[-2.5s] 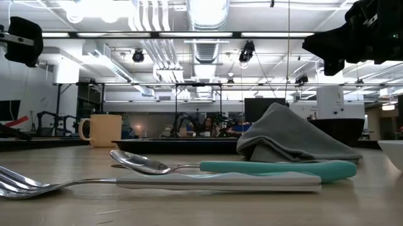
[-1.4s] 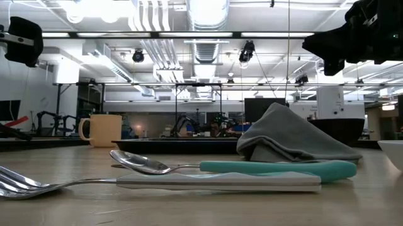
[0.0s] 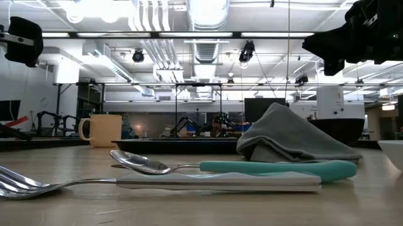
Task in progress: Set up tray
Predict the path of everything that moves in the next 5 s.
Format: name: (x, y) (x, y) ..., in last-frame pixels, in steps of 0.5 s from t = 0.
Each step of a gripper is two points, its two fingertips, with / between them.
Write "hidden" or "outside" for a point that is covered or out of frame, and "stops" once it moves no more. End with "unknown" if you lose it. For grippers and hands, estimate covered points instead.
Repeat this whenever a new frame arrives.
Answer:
robot's left gripper: outside outside outside (40, 11)/(37, 10) (73, 8)/(72, 7) (124, 60)/(124, 60) (114, 60)/(114, 60) (119, 77)/(119, 77) (114, 82)/(115, 83) (110, 89)/(112, 90) (110, 107)/(112, 109)

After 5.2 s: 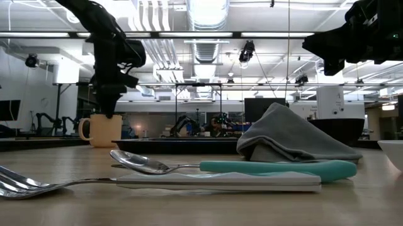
peach mug: (103, 131) (102, 131) (120, 127) (139, 124) (157, 121) (162, 126) (161, 129) stops
robot's left gripper: (110, 113)/(112, 115) (111, 120)/(112, 120) (116, 110)/(116, 110) (144, 91)/(144, 91) (155, 106)/(155, 106) (165, 110)/(165, 110) (159, 115)/(159, 115) (156, 115)/(155, 115) (157, 115)/(153, 116) (158, 99)/(155, 100) (164, 82)/(159, 76)

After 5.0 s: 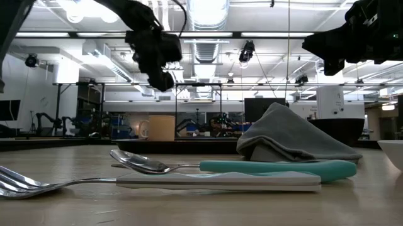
robot's left gripper: (164, 82)/(159, 76) (120, 14)/(104, 3) outside outside outside outside outside outside outside outside (22, 8)/outside
robot's right gripper: (304, 41)/(301, 45) (304, 41)/(301, 45) (303, 41)/(301, 44) (304, 41)/(301, 45) (304, 41)/(301, 45) (304, 41)/(301, 45) (304, 41)/(301, 45) (304, 41)/(301, 45) (304, 41)/(301, 45) (304, 41)/(301, 45) (305, 29)/(302, 34)

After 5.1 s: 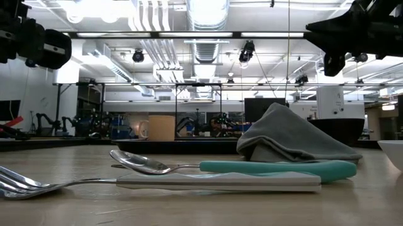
robot's left gripper: (23, 10)/outside (23, 10)/outside outside outside outside outside (28, 9)/outside outside outside outside outside
robot's right gripper: (305, 29)/(302, 34) (305, 28)/(302, 33) (311, 16)/(307, 21) (316, 18)/(312, 23) (329, 39)/(324, 44) (344, 57)/(335, 64) (380, 71)/(358, 85) outside/(380, 112) outside/(391, 132) outside/(402, 154) outside

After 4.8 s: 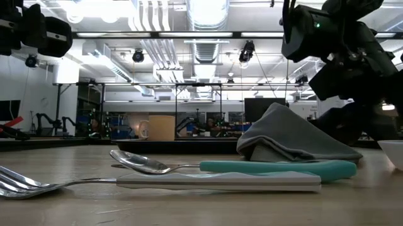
white plate: (395, 154) (397, 147) (394, 85) (353, 35) (258, 40) (202, 87) (173, 111) (172, 129) (171, 136) stops
robot's right gripper: outside outside outside (333, 82)/(333, 82) (243, 83)/(243, 83) (222, 116)/(222, 116) (203, 117)/(203, 117) (206, 131)/(206, 131) (206, 138)/(206, 138) (207, 138)/(207, 138) (212, 139)/(212, 139)

